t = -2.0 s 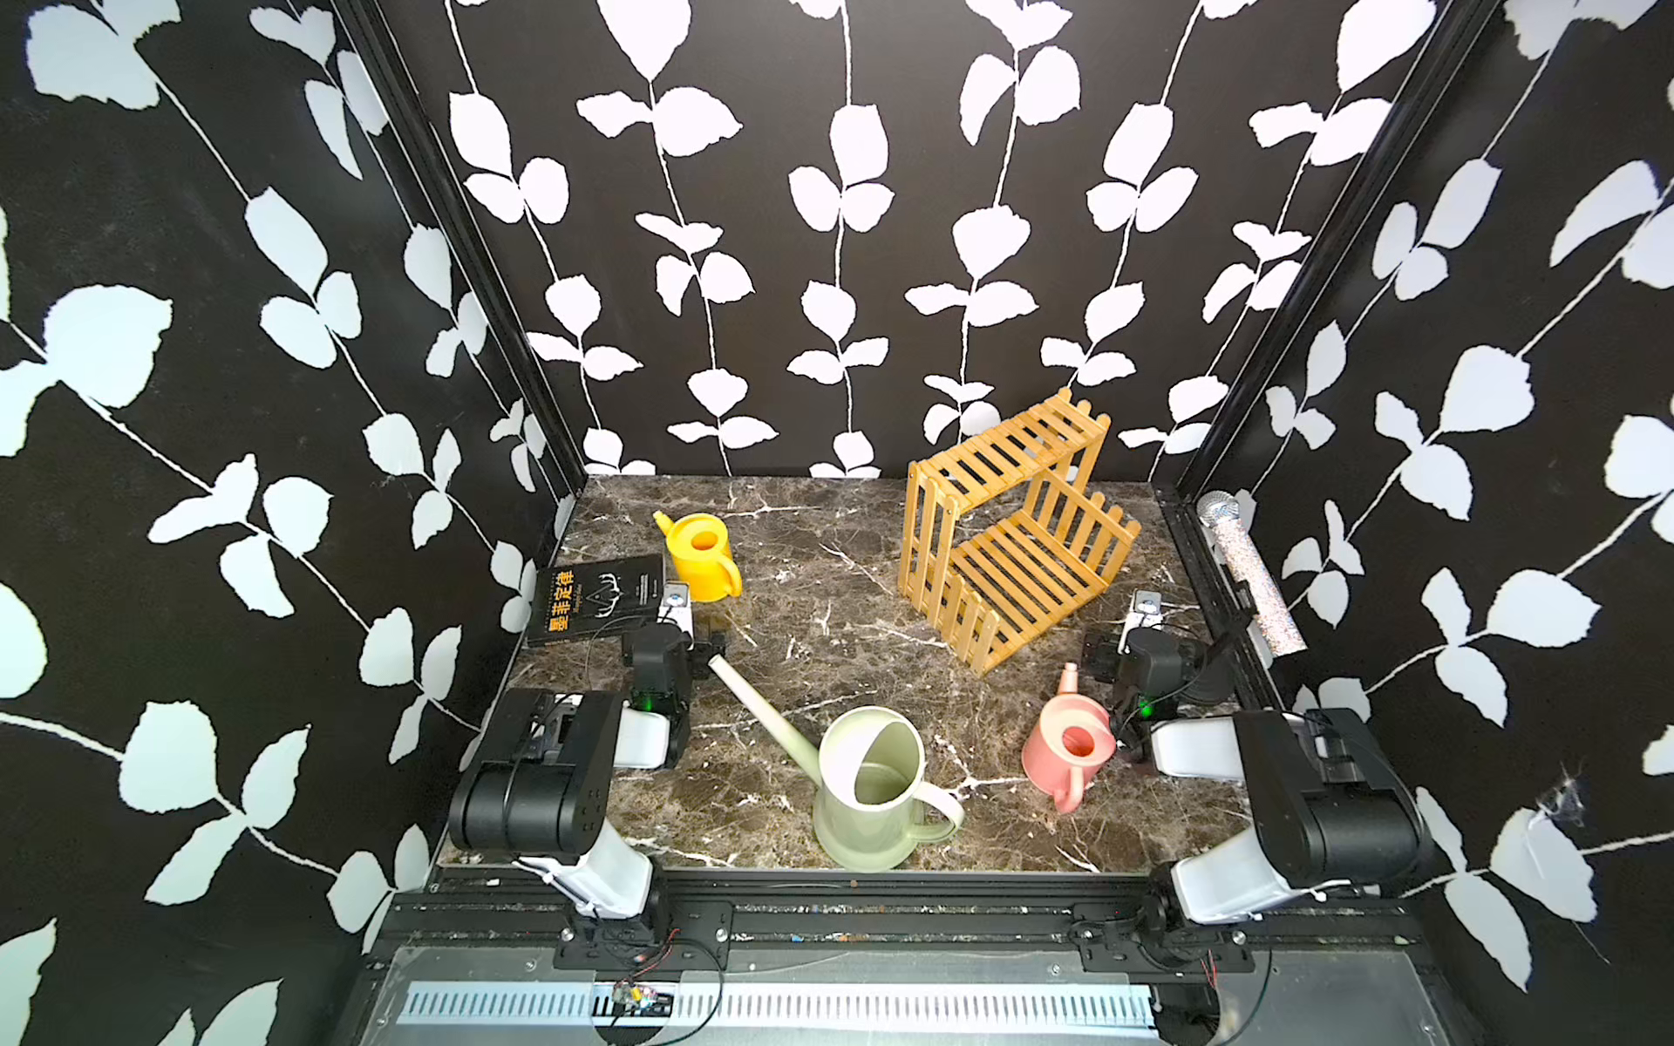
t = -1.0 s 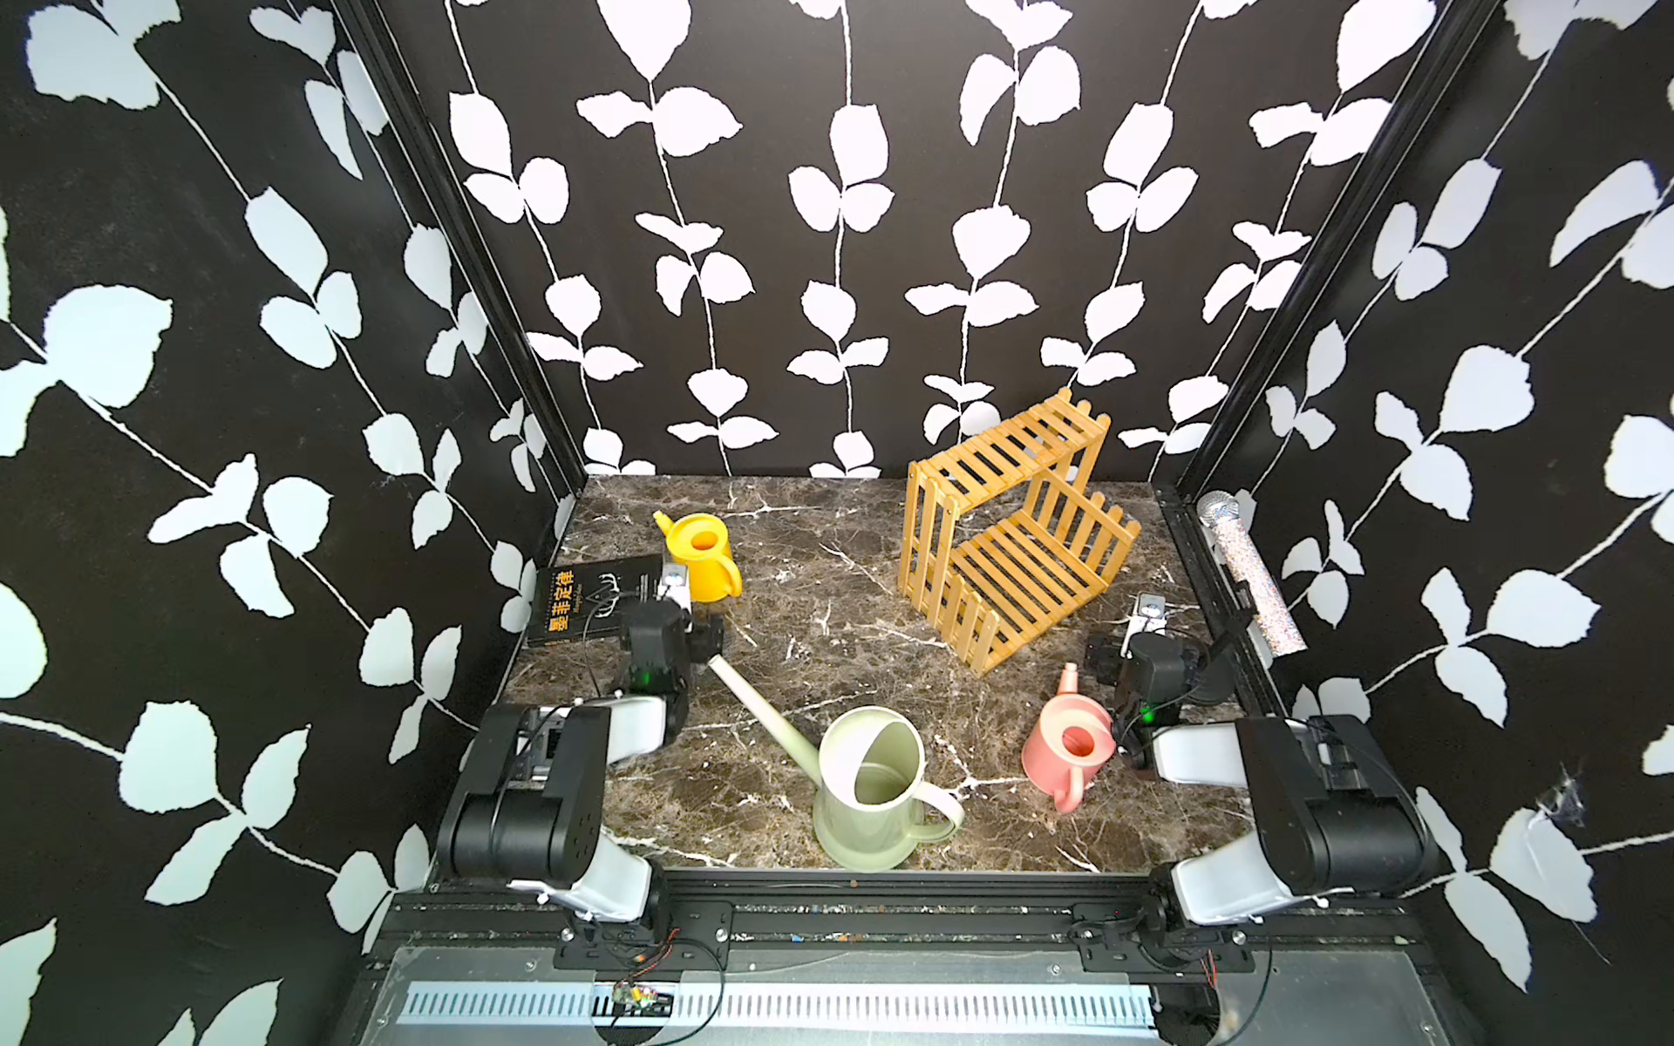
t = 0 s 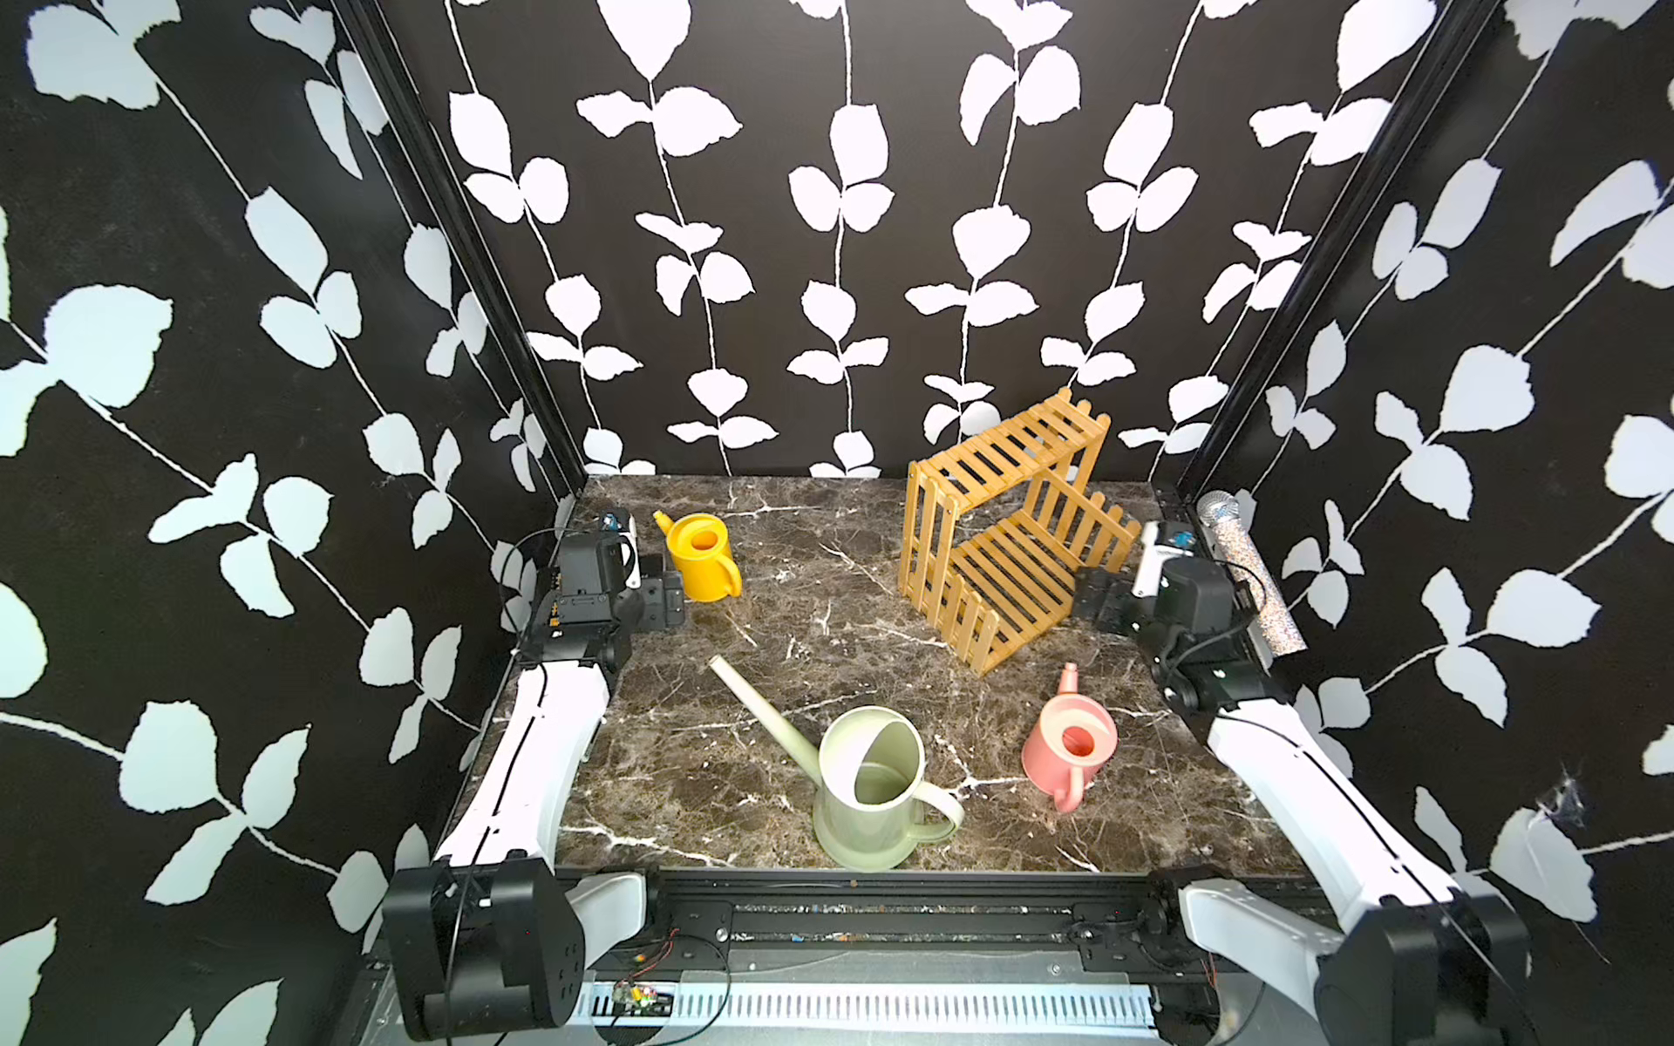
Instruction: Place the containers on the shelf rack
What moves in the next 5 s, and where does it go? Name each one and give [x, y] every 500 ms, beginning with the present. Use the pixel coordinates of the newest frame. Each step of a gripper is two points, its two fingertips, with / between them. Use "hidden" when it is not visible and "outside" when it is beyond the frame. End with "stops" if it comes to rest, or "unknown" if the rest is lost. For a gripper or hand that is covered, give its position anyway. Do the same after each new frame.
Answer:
wooden slatted shelf rack: [1015, 531] [1015, 531] [1010, 532] [1002, 533] [985, 534] [982, 535] [981, 536] [981, 536] [981, 536] [975, 536] [958, 536]
robot's right gripper: [1077, 572]/[1143, 585] [1011, 586]/[1066, 596] [969, 600]/[1016, 607] [925, 593]/[957, 600] [875, 585]/[906, 590] [886, 578]/[923, 581] [1011, 558]/[1055, 558] [1070, 545]/[1116, 545] [1062, 554]/[1096, 555] [1065, 552]/[1087, 556] [1049, 561]/[1058, 563]

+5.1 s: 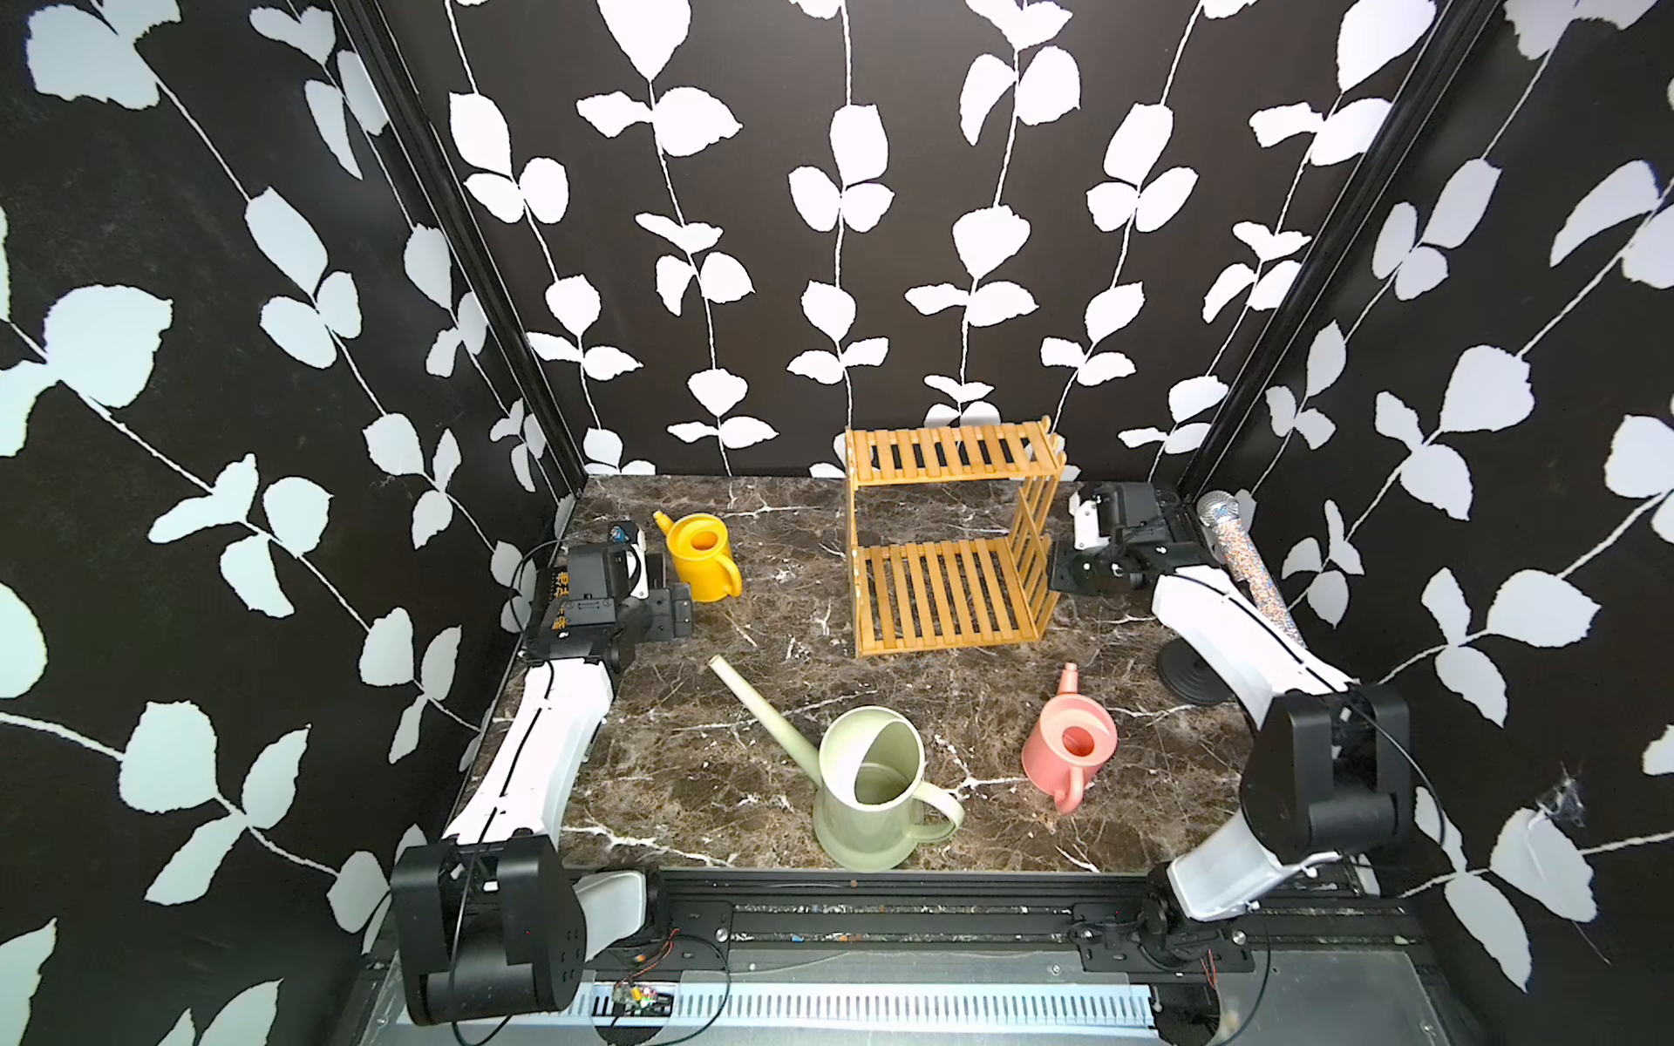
robot's left gripper: [615, 603]/[683, 598] [615, 603]/[684, 598] [615, 603]/[684, 598] [615, 603]/[683, 598] [615, 603]/[683, 598] [615, 603]/[683, 598] [615, 603]/[683, 598] [601, 570]/[673, 572] [646, 523]/[708, 555] [726, 536]/[756, 599] [747, 551]/[763, 624]
robot's right gripper: [1050, 567]/[1058, 569] [1053, 579]/[1059, 580] [1021, 564]/[1026, 565] [1029, 562]/[1035, 563] [1021, 553]/[1026, 553] [1016, 550]/[1030, 551] [1034, 526]/[1063, 526] [1018, 576]/[1078, 564] [967, 679]/[1010, 633] [943, 805]/[966, 730] [928, 822]/[947, 753]

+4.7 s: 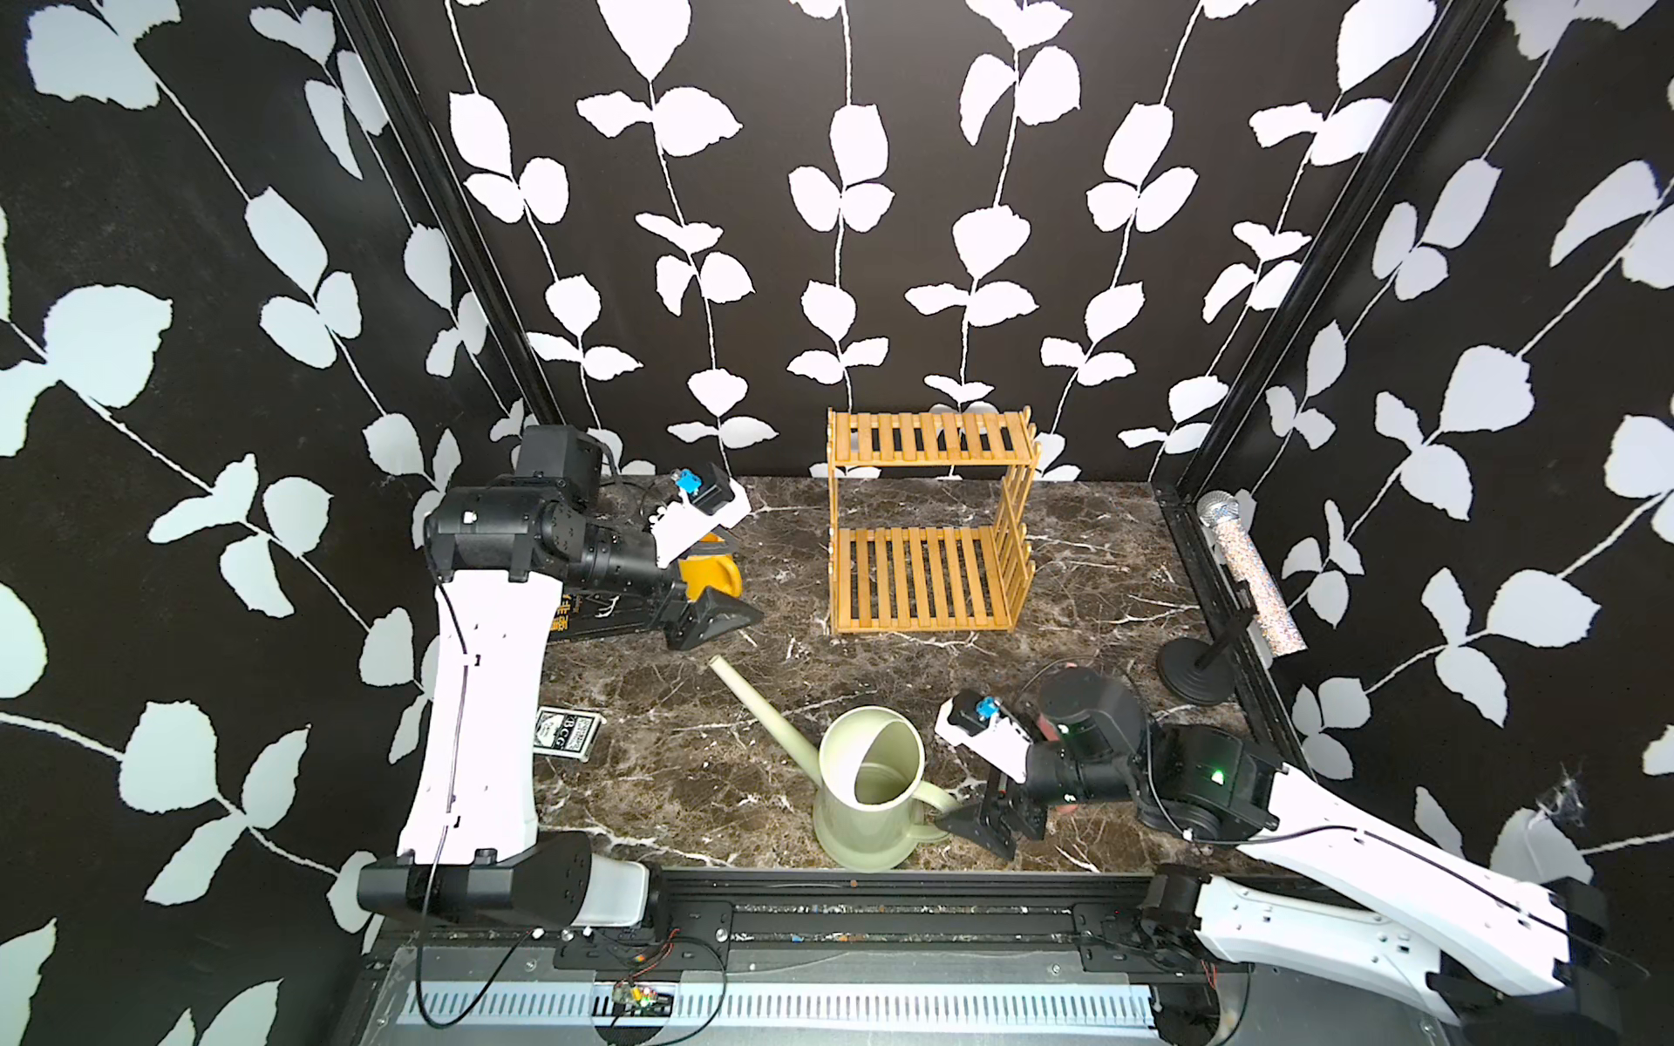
large green watering can: [863, 782] [862, 782] [860, 781] [859, 774] [869, 764] [902, 745] [955, 698] [970, 657] [975, 627] [963, 612] [957, 587]
robot's left gripper: [740, 547]/[761, 616] [747, 552]/[763, 626] [748, 553]/[763, 627] [748, 555]/[763, 628] [748, 555]/[763, 628] [748, 551]/[763, 623] [742, 532]/[771, 589] [728, 518]/[767, 568] stops
robot's right gripper: [938, 825]/[956, 746] [925, 815]/[945, 751] [921, 801]/[936, 756] [921, 788]/[931, 759] [926, 777]/[932, 761] [966, 766]/[973, 750] [1015, 733]/[1026, 719] [1008, 685]/[1022, 676] [1005, 650]/[1020, 646] [993, 624]/[1008, 621] [979, 602]/[994, 600]

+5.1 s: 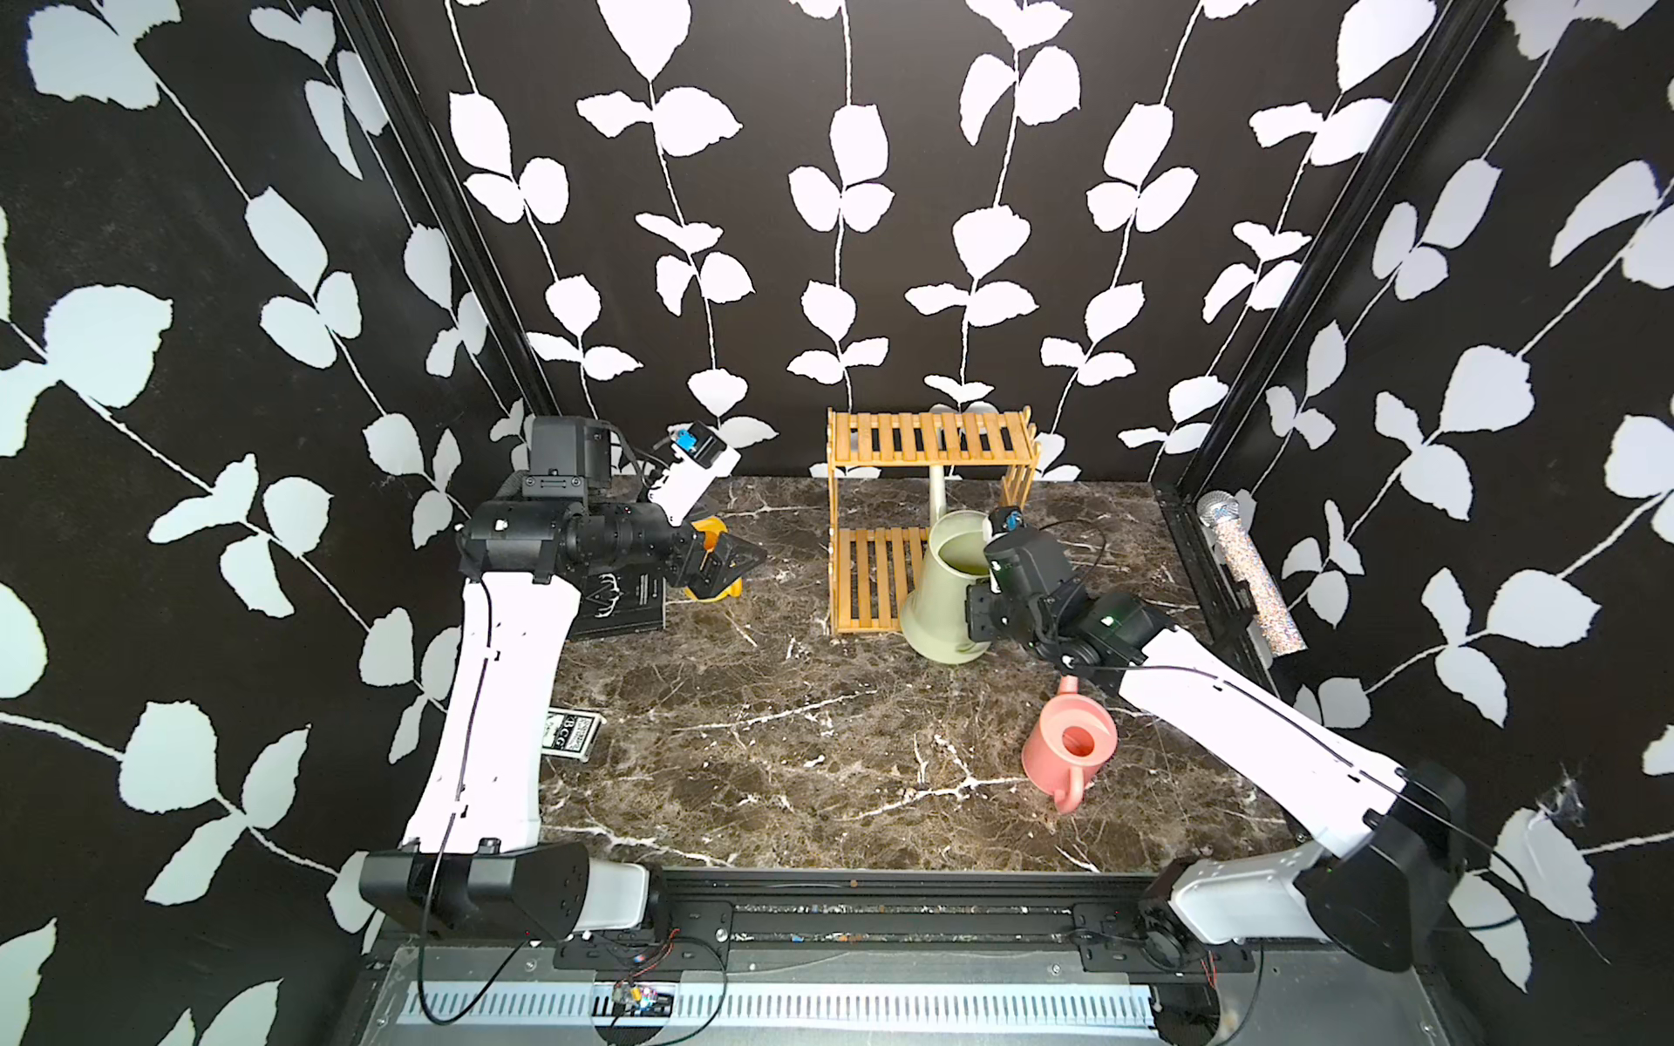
large green watering can: [952, 581] [936, 557] [925, 548] stops
robot's right gripper: [975, 592]/[990, 591] [956, 567]/[971, 565] [940, 554]/[954, 552] [940, 551]/[954, 550] [938, 546]/[952, 545] [932, 544]/[945, 543] [933, 545]/[947, 544] [936, 544]/[950, 543] [935, 545]/[949, 544] [929, 539]/[951, 537] [923, 537]/[957, 535]

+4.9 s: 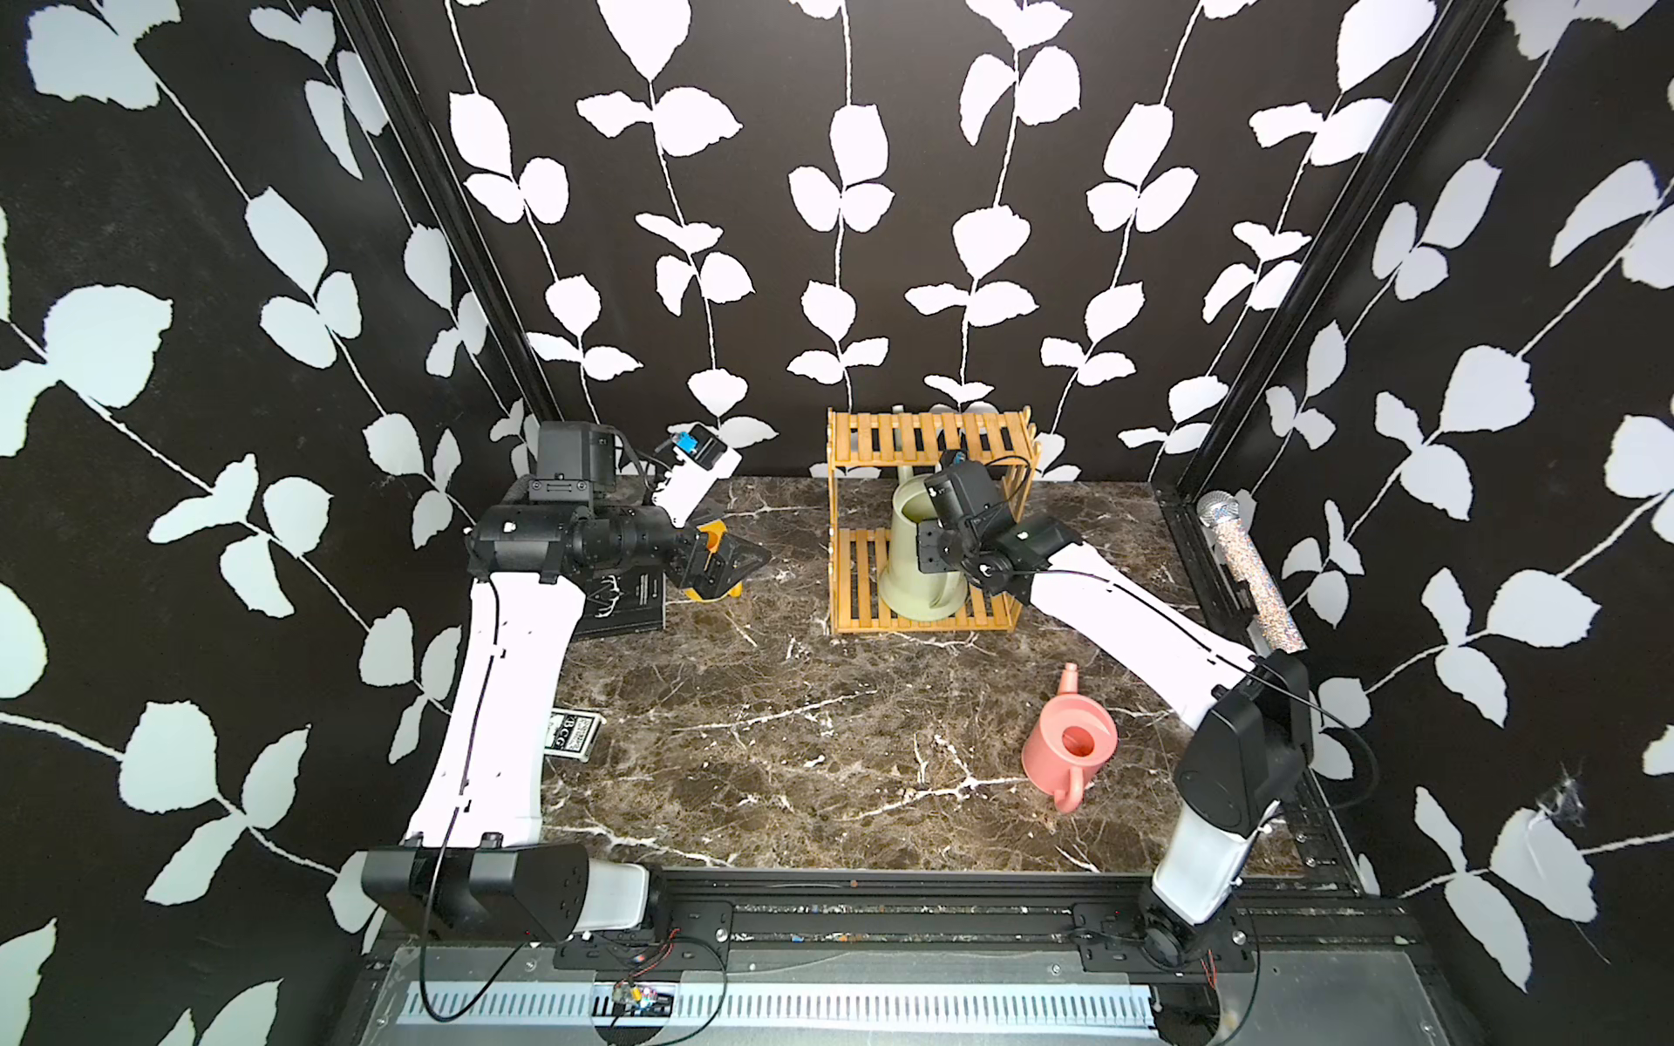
robot's left gripper: [724, 513]/[769, 556] [724, 513]/[769, 556] [724, 513]/[769, 556] [724, 514]/[769, 557] [724, 514]/[769, 557] [724, 513]/[769, 556] [725, 513]/[769, 556] [760, 515]/[797, 566] [821, 536]/[848, 591] [866, 562]/[889, 620] [868, 575]/[893, 628]
robot's right gripper: [924, 537]/[955, 535] [930, 540]/[964, 540] [925, 551]/[958, 553] [923, 551]/[956, 554] [919, 553]/[951, 555] [914, 555]/[947, 557] [914, 555]/[947, 558] [964, 583]/[1019, 588] [1040, 673]/[1116, 690] [1085, 749]/[1158, 773] [1074, 783]/[1128, 798]

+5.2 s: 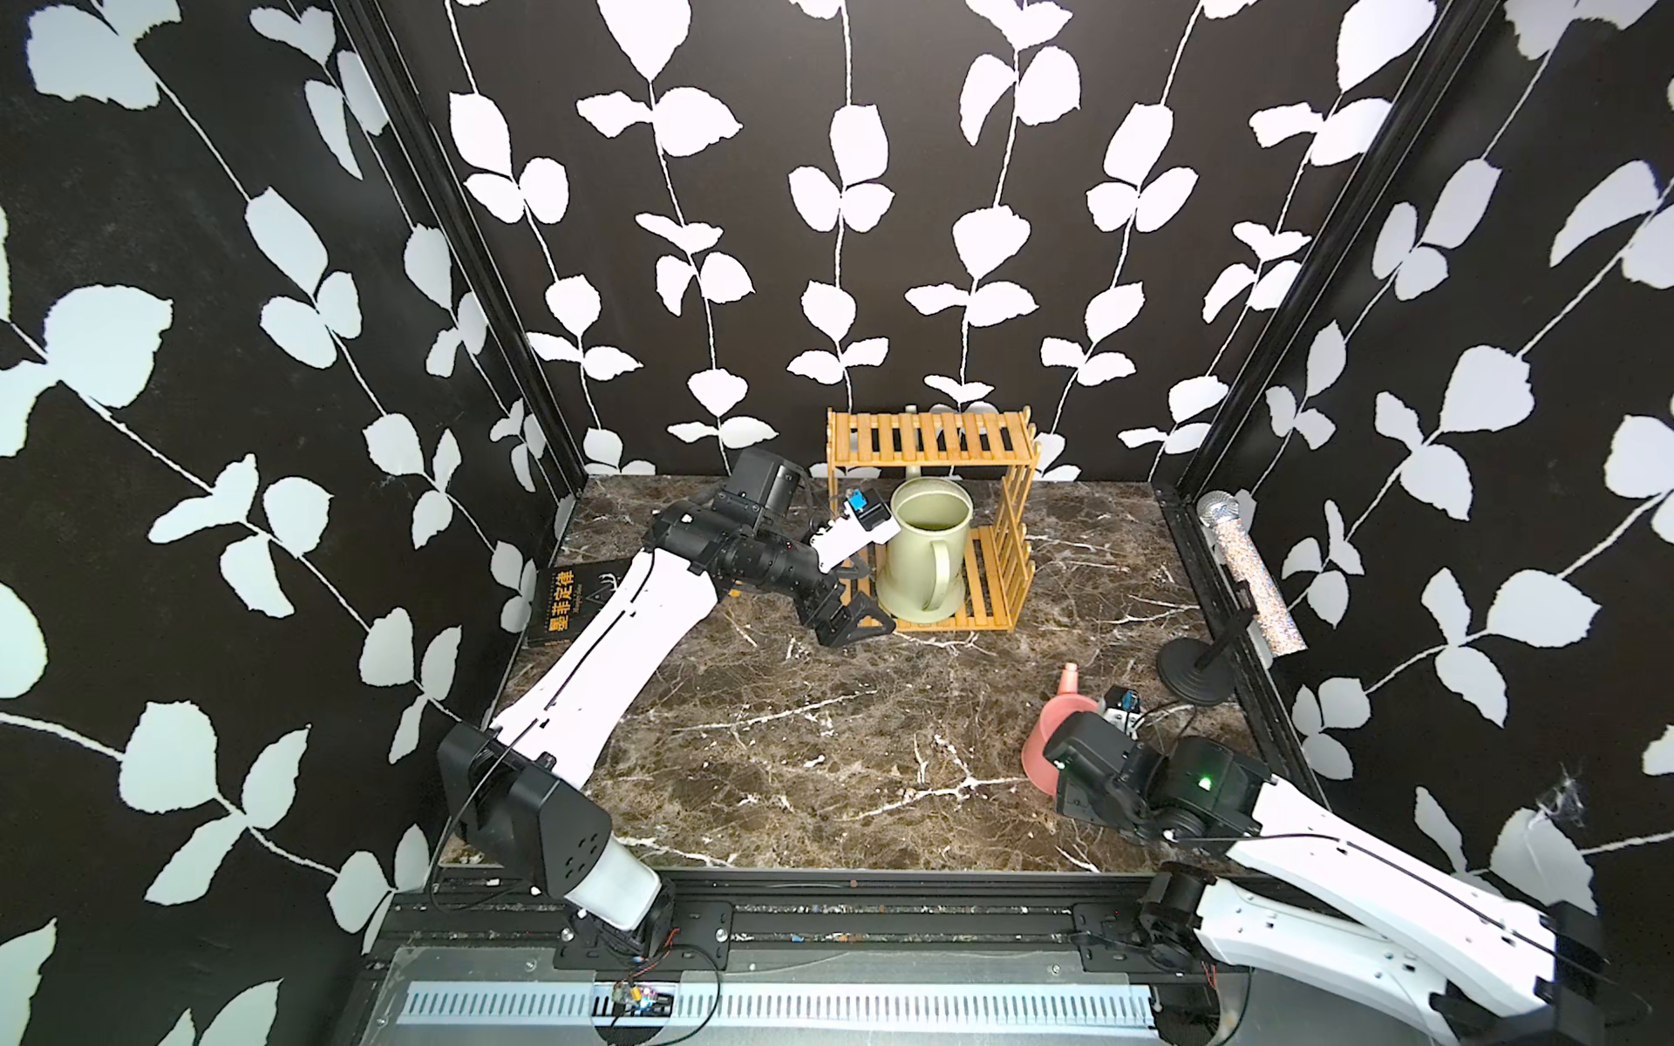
small pink watering can: [1067, 743] [1067, 743] [1078, 743] [1081, 731] [1086, 697] [1068, 631] [1038, 547] [1009, 444] [1001, 406] [986, 395] [979, 390]
robot's left gripper: [868, 575]/[893, 628] [867, 574]/[892, 628] [866, 574]/[891, 627] [865, 573]/[891, 627] [857, 568]/[885, 622] [833, 539]/[867, 590] [810, 504]/[851, 555] [783, 504]/[827, 552] stops
robot's right gripper: [1063, 781]/[1110, 793] [1065, 780]/[1096, 788] [1078, 783]/[1092, 786] [1082, 777]/[1097, 780] [1097, 739]/[1112, 741] [1082, 672]/[1097, 672] [1055, 582]/[1069, 581] [1027, 475]/[1040, 473] [1018, 445]/[1031, 443] [999, 424]/[1012, 422] [991, 417]/[1003, 416]

